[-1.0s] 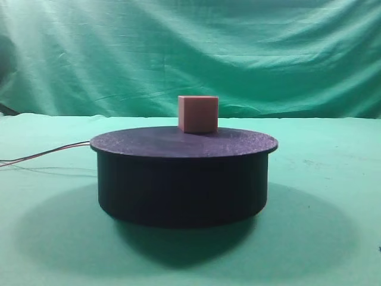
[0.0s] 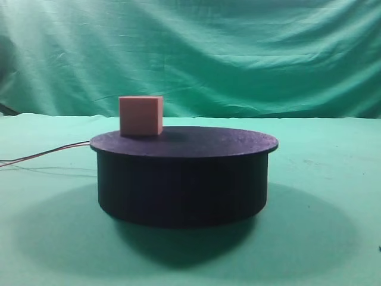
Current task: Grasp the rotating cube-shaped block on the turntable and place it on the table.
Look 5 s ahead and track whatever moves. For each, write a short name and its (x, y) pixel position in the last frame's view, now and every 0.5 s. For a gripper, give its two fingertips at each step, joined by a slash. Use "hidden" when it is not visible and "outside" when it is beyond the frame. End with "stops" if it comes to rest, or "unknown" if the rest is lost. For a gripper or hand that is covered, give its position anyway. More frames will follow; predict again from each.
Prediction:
pink cube block: (141, 116) (136, 119) (149, 123) (183, 124) (221, 123) (224, 119) (227, 116) (266, 48) (361, 168) (369, 178) (369, 178)
black robot gripper: outside outside outside outside outside outside (206, 114)/(256, 118) (251, 53)/(286, 52) (350, 171)/(374, 163) (346, 125)/(379, 120) outside

